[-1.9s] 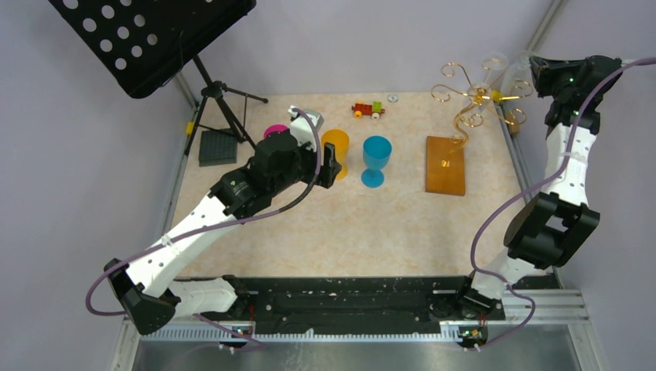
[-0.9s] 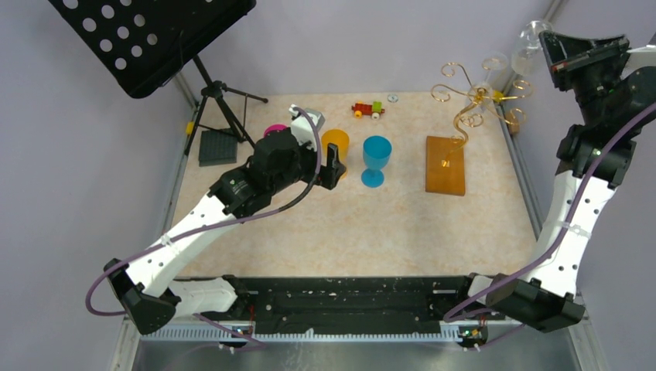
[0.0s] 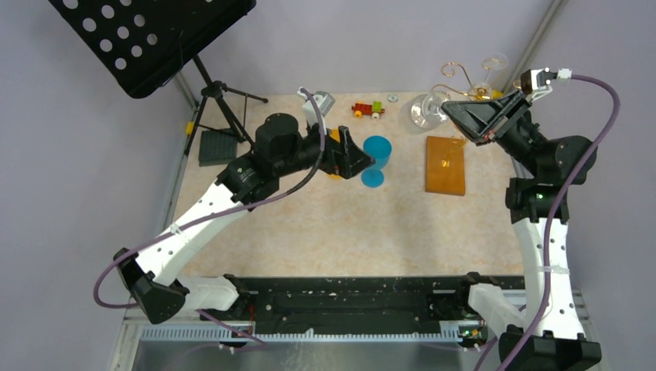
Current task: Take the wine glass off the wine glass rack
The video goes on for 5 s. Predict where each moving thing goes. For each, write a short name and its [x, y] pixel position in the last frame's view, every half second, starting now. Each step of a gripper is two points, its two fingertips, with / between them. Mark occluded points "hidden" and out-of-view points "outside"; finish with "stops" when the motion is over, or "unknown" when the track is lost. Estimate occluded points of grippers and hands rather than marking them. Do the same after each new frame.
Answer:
short-stemmed clear wine glass: [425, 111] [410, 115] [395, 120] [384, 121] [377, 122] [365, 128] [301, 161] [285, 187] [275, 194] stops
robot's left gripper: [351, 149]/[374, 158] [360, 120]/[359, 117] [367, 122]/[357, 116] [366, 123]/[359, 118] [361, 121]/[360, 121] [358, 126]/[358, 126] [315, 163]/[317, 163] [291, 200]/[293, 200] [283, 193]/[285, 193] [281, 188]/[284, 188] [265, 178]/[288, 177]
robot's right gripper: [443, 104]/[443, 104] [426, 114]/[426, 114] [418, 114]/[418, 114] [410, 115]/[410, 115] [415, 112]/[406, 116] [405, 113]/[404, 122] [413, 140]/[422, 147] [414, 148]/[426, 155] [415, 154]/[428, 161] [418, 151]/[432, 158] [422, 148]/[437, 154]

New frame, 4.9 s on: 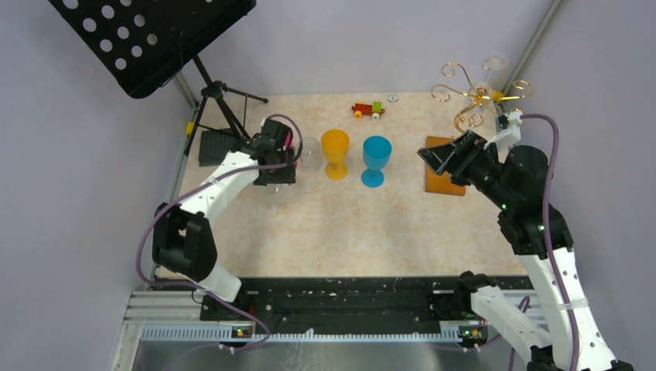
robot's left gripper: [268, 182]/[289, 181] [273, 165]/[297, 165] [282, 171]/[304, 171] [288, 170]/[309, 171] stops
robot's right gripper: [420, 150]/[435, 156] [455, 92]/[481, 102] [526, 33]/[539, 47] [512, 58]/[513, 66] [510, 58]/[512, 69] [498, 60]/[500, 68] [498, 57]/[499, 68] [499, 60]/[499, 72] [500, 60]/[500, 67] [499, 62]/[499, 62] [500, 58]/[500, 58]

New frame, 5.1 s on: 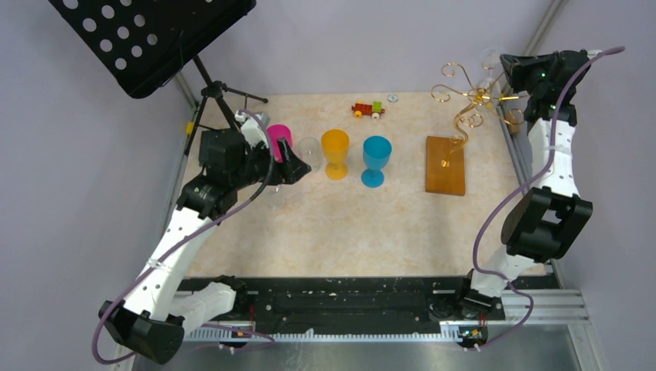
long-stemmed clear wine glass: [483, 79] [483, 81] [481, 80] [464, 65] [446, 55] [423, 52] [393, 68] [366, 109] [355, 137] [351, 155] [348, 149]
robot's left gripper: [288, 166]/[309, 166] [288, 166]/[309, 166] [288, 166]/[309, 166] [288, 166]/[309, 166] [288, 166]/[309, 166] [289, 166]/[310, 165] [295, 160]/[315, 161] [308, 133]/[325, 149] [345, 132]/[348, 167] [369, 140]/[371, 153] [368, 147]/[368, 148]
robot's right gripper: [501, 57]/[501, 57] [509, 56]/[509, 56] [496, 63]/[496, 63] [478, 47]/[478, 47] [460, 39]/[460, 39] [435, 35]/[435, 35] [406, 46]/[406, 46] [386, 87]/[386, 87] [375, 118]/[375, 118] [372, 131]/[372, 131] [378, 124]/[371, 137]

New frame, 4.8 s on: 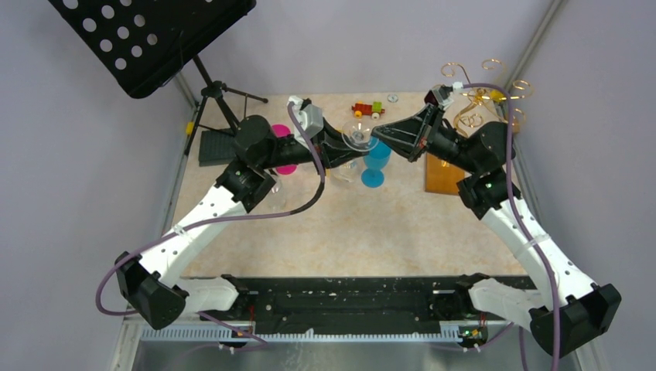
long-stemmed clear wine glass: [351, 157] [343, 137] [336, 117] [328, 117] [328, 119] [327, 122] [333, 122] [343, 127] [340, 155] [325, 185] [317, 189]
robot's left gripper: [368, 148]/[368, 148] [360, 127]/[361, 128] [334, 86]/[334, 86] [315, 86]/[315, 86] [315, 89]/[316, 89] [310, 97]/[314, 95] [298, 111]/[310, 111] [277, 132]/[297, 133] [230, 135]/[257, 138] [223, 141]/[253, 144] [205, 150]/[234, 148]
robot's right gripper: [373, 131]/[373, 131] [390, 130]/[385, 140] [383, 149]/[376, 156] [367, 144]/[358, 148] [358, 141]/[353, 142] [351, 140]/[351, 140] [352, 138]/[352, 138] [358, 134]/[358, 134] [344, 171]/[344, 171] [330, 194]/[330, 194] [314, 197]/[314, 197]

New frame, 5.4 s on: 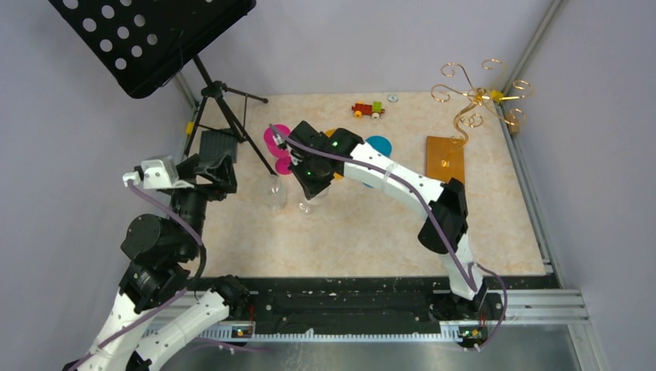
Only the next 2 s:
robot's left gripper: [201, 151]/[231, 149] [200, 155]/[231, 153] [214, 179]/[248, 176] [220, 207]/[252, 204] [192, 211]/[224, 208]
robot's right gripper: [309, 197]/[310, 197] [293, 190]/[305, 182] [316, 169]/[332, 160] [458, 156]/[491, 155] [526, 175]/[556, 179]

